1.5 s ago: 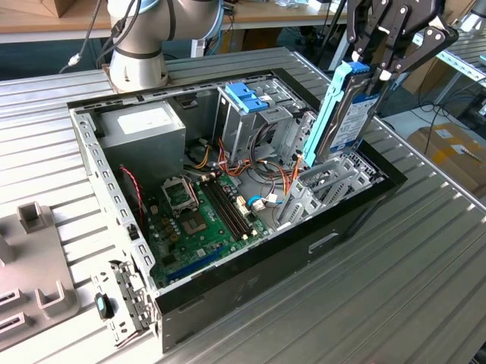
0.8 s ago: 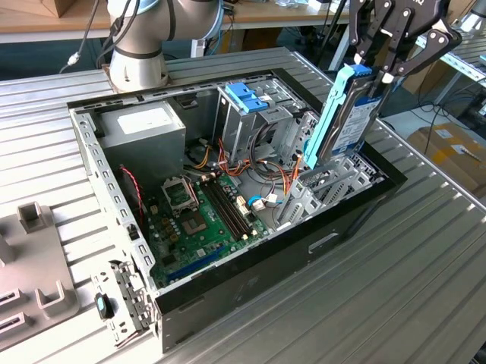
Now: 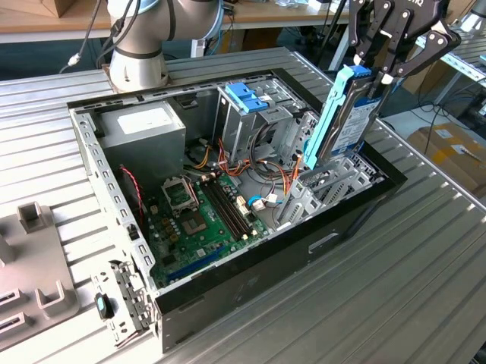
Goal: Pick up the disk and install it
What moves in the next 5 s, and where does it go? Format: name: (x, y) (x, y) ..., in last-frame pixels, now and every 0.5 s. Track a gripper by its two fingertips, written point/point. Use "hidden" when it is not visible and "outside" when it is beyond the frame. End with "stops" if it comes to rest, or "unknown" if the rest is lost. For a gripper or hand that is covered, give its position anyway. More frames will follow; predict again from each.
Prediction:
hard disk in blue caddy: (348, 115) (347, 116) (345, 118) (345, 120) (345, 121) (345, 121) (345, 123) (345, 125) (344, 127) stops
gripper: (361, 85)/(375, 95) (360, 86)/(374, 95) (358, 89)/(372, 99) (357, 92)/(371, 101) (357, 92)/(371, 102) (357, 93)/(371, 103) (357, 94)/(371, 104) (358, 96)/(371, 106) (357, 99)/(371, 109) stops

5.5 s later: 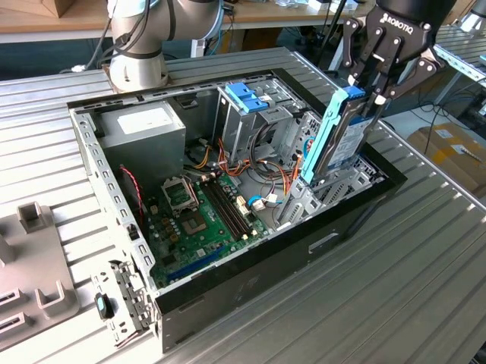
hard disk in blue caddy: (342, 131) (342, 131) (342, 132) (341, 135) (339, 138) (337, 142) (334, 147) (331, 152) (329, 157) (326, 161) (323, 167)
gripper: (355, 103)/(369, 113) (355, 104)/(368, 114) (355, 105)/(368, 115) (354, 107)/(367, 117) (352, 109)/(365, 119) (350, 113)/(363, 123) (347, 119)/(359, 129) (343, 125)/(355, 135) (340, 130)/(352, 140) (336, 137)/(348, 147) (333, 142)/(345, 152)

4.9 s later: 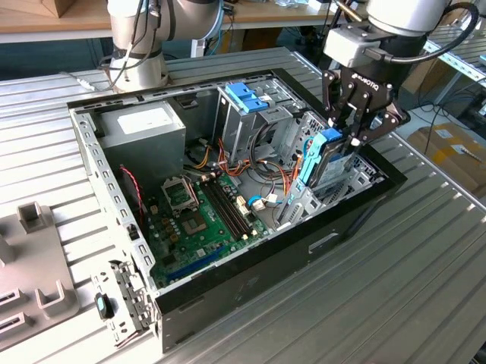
hard disk in blue caddy: (324, 165) (321, 172) (320, 175) (316, 185) (311, 197) stops
gripper: (334, 141)/(345, 151) (331, 147)/(342, 157) (328, 151)/(339, 161) (328, 151)/(339, 161) (327, 149)/(341, 162) (327, 149)/(341, 162) (327, 149)/(341, 162) (328, 149)/(341, 161) (329, 147)/(343, 160) (329, 145)/(343, 157) (330, 143)/(344, 155)

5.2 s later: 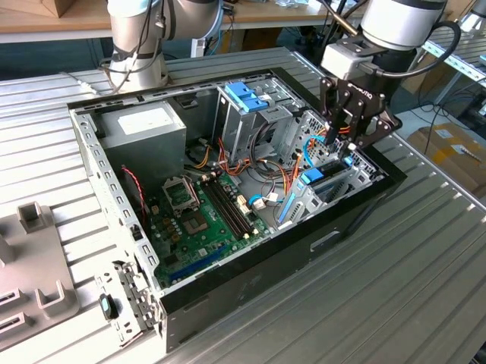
gripper: (331, 143)/(345, 155) (331, 141)/(344, 152) (330, 142)/(344, 154) (330, 142)/(344, 154) (333, 145)/(340, 152) (335, 148)/(338, 150) (334, 148)/(337, 150) (334, 149)/(336, 151) (336, 149)/(339, 152) stops

